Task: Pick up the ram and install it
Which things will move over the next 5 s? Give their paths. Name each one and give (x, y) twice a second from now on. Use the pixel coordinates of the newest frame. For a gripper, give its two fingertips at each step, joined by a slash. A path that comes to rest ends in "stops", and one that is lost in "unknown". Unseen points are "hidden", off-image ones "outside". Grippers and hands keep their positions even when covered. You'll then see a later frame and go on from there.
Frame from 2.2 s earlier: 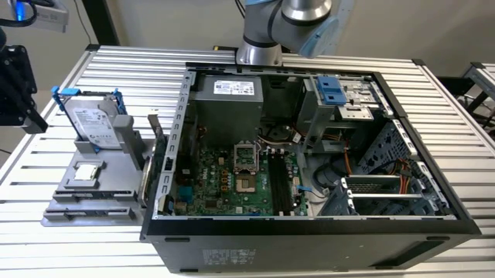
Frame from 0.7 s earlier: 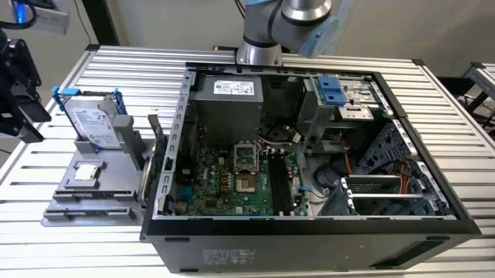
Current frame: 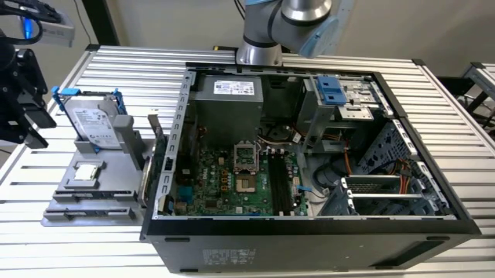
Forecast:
gripper: (49, 107)/(28, 157) (49, 112)/(28, 161) (51, 117)/(32, 165) (53, 121)/(33, 169) (56, 125)/(36, 174) (59, 129)/(38, 177) (61, 133)/(40, 181) (63, 138)/(43, 185) (65, 144)/(45, 192) (66, 149)/(46, 197) (68, 153)/(49, 201)

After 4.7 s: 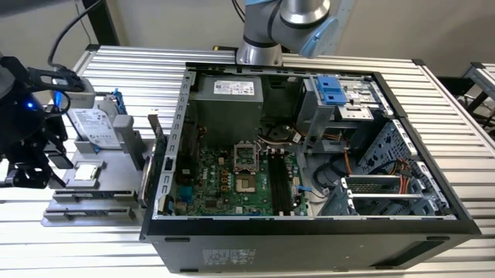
gripper: (67, 151)/(47, 199) (69, 154)/(50, 202) (70, 157)/(52, 204) (72, 160)/(54, 207) (75, 164)/(57, 210) (76, 168)/(58, 215) (77, 175)/(59, 222) (79, 179)/(61, 226) (81, 182)/(63, 229) (83, 184)/(66, 231) (84, 186)/(67, 232)

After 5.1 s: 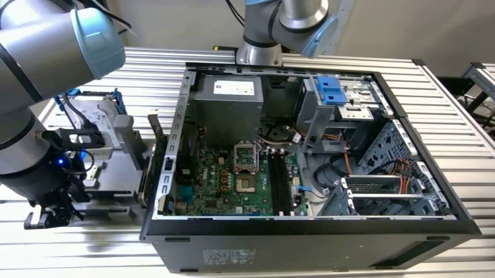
RAM stick: (88, 212) (88, 212) (88, 211) (88, 210) (88, 210) (85, 207) (79, 200) (72, 194) (69, 189) (67, 187) (65, 186)
gripper: (84, 186)/(67, 232) (80, 211)/(80, 211) (80, 211)/(80, 211) (80, 211)/(80, 211) (80, 211)/(80, 211) (76, 207)/(76, 207) (70, 200)/(70, 200) (64, 193)/(64, 193) (60, 188)/(60, 188) stops

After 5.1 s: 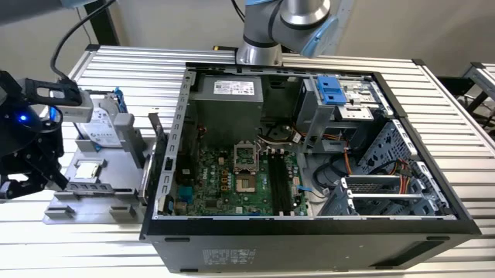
RAM stick: (65, 185) (60, 180) (54, 172) (47, 163) (40, 153) (33, 144) (27, 135) (25, 127) (40, 128) (55, 128) (70, 128)
gripper: (57, 185)/(57, 185) (51, 178)/(51, 178) (43, 169)/(43, 169) (35, 160)/(35, 160) (25, 149)/(25, 149) (15, 138)/(15, 138) (5, 127)/(5, 127) (3, 125)/(3, 125) (14, 125)/(14, 125) (35, 125)/(35, 125) (56, 125)/(56, 125)

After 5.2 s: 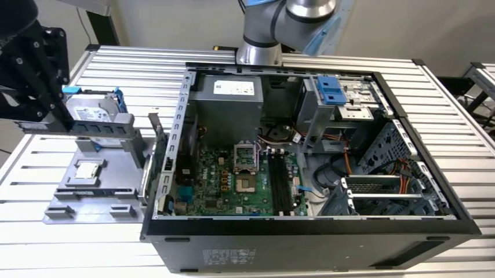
RAM stick: (76, 128) (97, 128) (115, 128) (130, 128) (150, 128) (170, 127) (189, 127) (209, 126) (226, 126) (243, 126) (260, 125)
gripper: (64, 126)/(64, 126) (83, 126)/(83, 126) (105, 126)/(105, 126) (125, 125)/(125, 125) (145, 125)/(145, 125) (164, 125)/(164, 125) (183, 125)/(183, 125) (202, 124)/(202, 124) (220, 124)/(220, 124) (238, 124)/(238, 124) (255, 123)/(255, 123)

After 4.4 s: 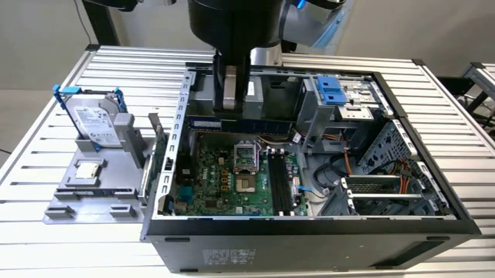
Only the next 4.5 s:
RAM stick: (239, 126) (257, 125) (271, 125) (280, 126) (289, 126) (292, 124) (294, 121) (296, 119) (298, 116) (299, 114)
gripper: (234, 124)/(234, 124) (252, 123)/(252, 123) (269, 123)/(269, 123) (279, 123)/(279, 123) (280, 123)/(280, 123) (287, 123)/(287, 123) (293, 124)/(293, 124) (292, 121)/(292, 121) (291, 116)/(291, 116) (289, 110)/(289, 110)

